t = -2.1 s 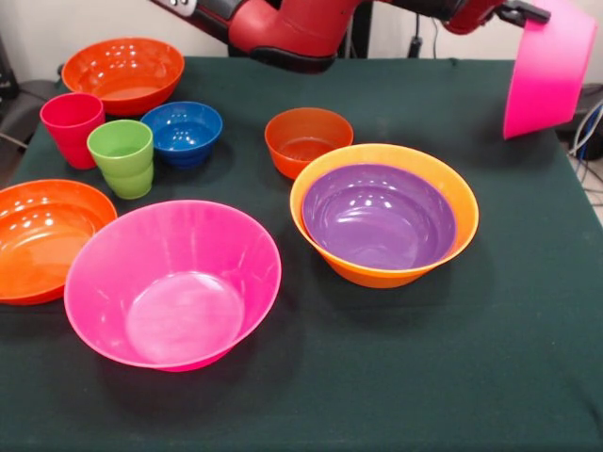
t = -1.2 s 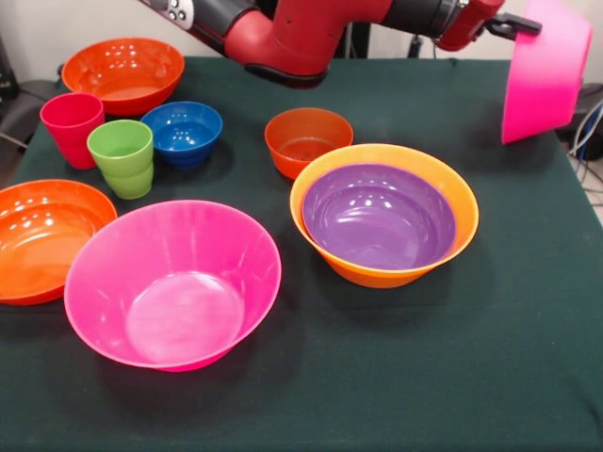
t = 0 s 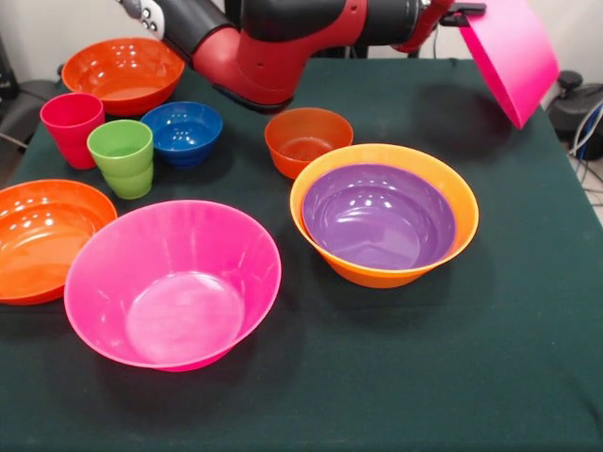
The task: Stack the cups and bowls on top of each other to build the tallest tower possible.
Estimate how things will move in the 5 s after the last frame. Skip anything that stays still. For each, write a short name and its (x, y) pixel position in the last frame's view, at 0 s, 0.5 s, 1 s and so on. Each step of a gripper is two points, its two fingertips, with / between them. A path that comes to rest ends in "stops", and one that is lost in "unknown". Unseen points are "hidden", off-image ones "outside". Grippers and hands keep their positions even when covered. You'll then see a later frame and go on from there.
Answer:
large pink bowl: (510, 53) (506, 56) (502, 59) (498, 65) (499, 73) (486, 94) (473, 119) (467, 140) (460, 146) stops
large light-orange bowl: (383, 215) (383, 215) (383, 215) (383, 215) (383, 215) (383, 215) (381, 220) (377, 228) stops
purple bowl: (379, 218) (379, 218) (379, 218) (379, 218) (379, 218) (379, 218) (376, 224) (372, 233) stops
robot gripper: (481, 22)/(485, 8) (477, 28)/(481, 14) (471, 33)/(476, 19) (465, 46)/(473, 30) (464, 66)/(476, 48) (450, 105)/(467, 95) (429, 139)/(448, 130) (412, 161)/(428, 146) (379, 160)/(423, 145) (411, 151)/(444, 121) (431, 110)/(464, 80)

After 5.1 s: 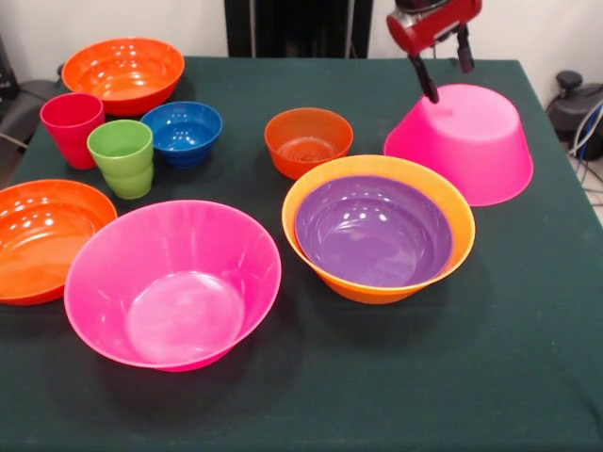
large pink bowl: (460, 146) (460, 146) (461, 146) (462, 145) (462, 145) (462, 145) (462, 145) (462, 145) (463, 146) (467, 150) (471, 156)
robot gripper: (435, 102)/(468, 72) (448, 90)/(482, 64) (469, 90)/(503, 67) (471, 88)/(505, 70) (470, 88)/(503, 73) (470, 88)/(505, 75) (470, 89)/(506, 78) (471, 90)/(507, 80) (472, 92)/(509, 82) (476, 95)/(513, 87) (480, 100)/(518, 91)

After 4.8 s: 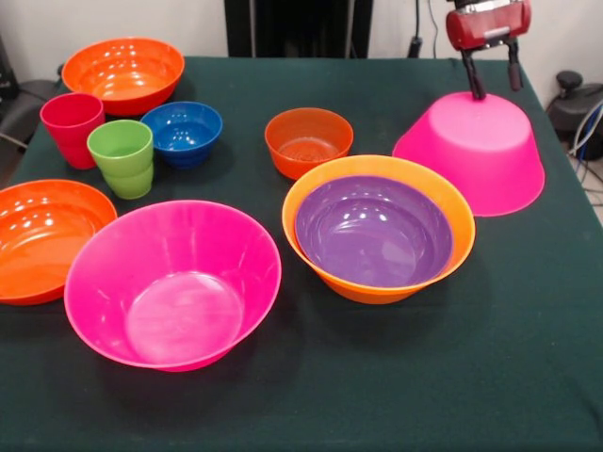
robot gripper: (480, 99)/(517, 89) (481, 101)/(519, 92) (472, 89)/(511, 85) (472, 75)/(511, 73) (484, 72)/(524, 71) (491, 78)/(534, 78) (507, 82)/(553, 86) (523, 80)/(569, 87) (524, 93)/(572, 102) (514, 122)/(565, 131) (473, 166)/(529, 178)

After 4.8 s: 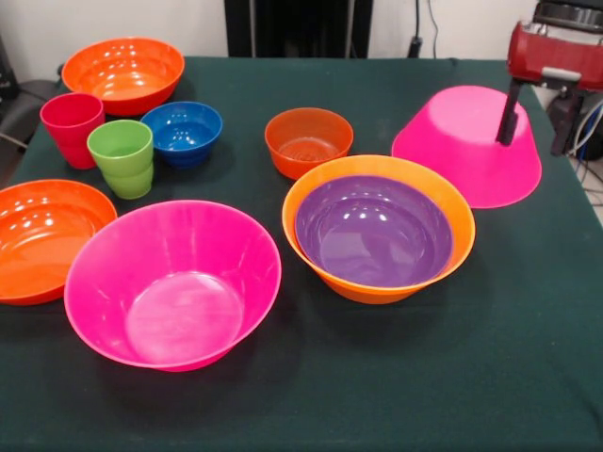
large light-orange bowl: (379, 228) (379, 228) (379, 228) (379, 228) (379, 228) (379, 228) (381, 226) (384, 224) (388, 226) (388, 227) (396, 218)
purple bowl: (374, 233) (374, 233) (374, 233) (374, 233) (374, 233) (374, 233) (376, 230) (379, 228) (383, 230) (384, 232) (397, 223)
robot gripper: (503, 144)/(557, 154) (429, 200)/(486, 213) (418, 216)/(473, 229) (415, 228)/(468, 242) (429, 231)/(483, 244) (440, 236)/(493, 248) (444, 243)/(496, 255) (448, 249)/(494, 258) (454, 249)/(485, 253) (458, 245)/(487, 250) (469, 207)/(492, 210)

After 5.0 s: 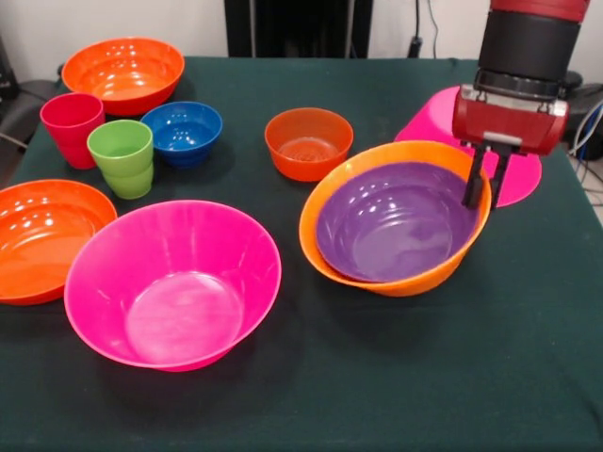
large pink bowl: (467, 148) (469, 145) (470, 137) (468, 123) (466, 115) stops
large light-orange bowl: (396, 218) (421, 183) (441, 149) (436, 122) (412, 100) (392, 85) (378, 82) (351, 80) (320, 74) (302, 72) (303, 69)
purple bowl: (397, 223) (422, 186) (442, 153) (437, 125) (413, 103) (394, 88) (380, 84) (352, 81) (321, 76) (304, 74) (304, 71)
small dark-orange bowl: (309, 144) (309, 144) (309, 144) (309, 144) (309, 144) (308, 144) (298, 145) (277, 147) (267, 149) (273, 142) (272, 135)
robot gripper: (469, 207)/(492, 210) (488, 167)/(507, 172) (507, 131)/(524, 136) (500, 104)/(517, 109) (470, 83)/(488, 89) (446, 70)/(464, 77) (430, 66)/(446, 75) (400, 63)/(416, 74) (370, 57)/(386, 70) (353, 62)/(369, 73) (352, 61)/(368, 70)

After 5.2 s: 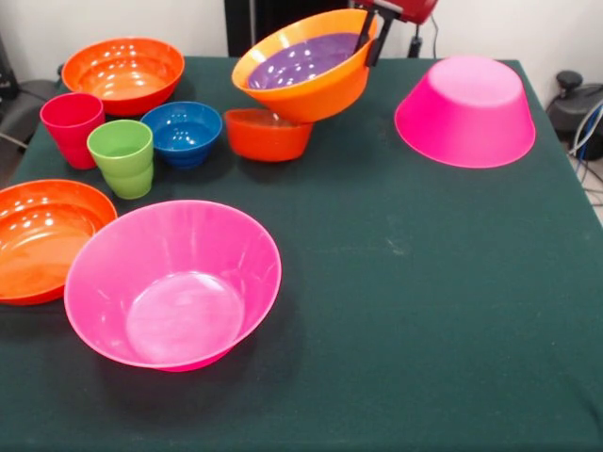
large light-orange bowl: (306, 66) (318, 44) (319, 40) (310, 48) (308, 56) (320, 66) stops
purple bowl: (307, 69) (318, 47) (319, 42) (311, 50) (310, 58) (319, 68) stops
small dark-orange bowl: (269, 134) (262, 147) stops
robot gripper: (354, 56)/(370, 66) (367, 33)/(383, 43) (368, 30)/(385, 39) (359, 41)/(374, 49) (353, 49)/(374, 58) (353, 54)/(390, 66) (361, 49)/(399, 61) (381, 41)/(421, 52) (422, 57)/(463, 66) (439, 63)/(476, 72) (440, 59)/(477, 68)

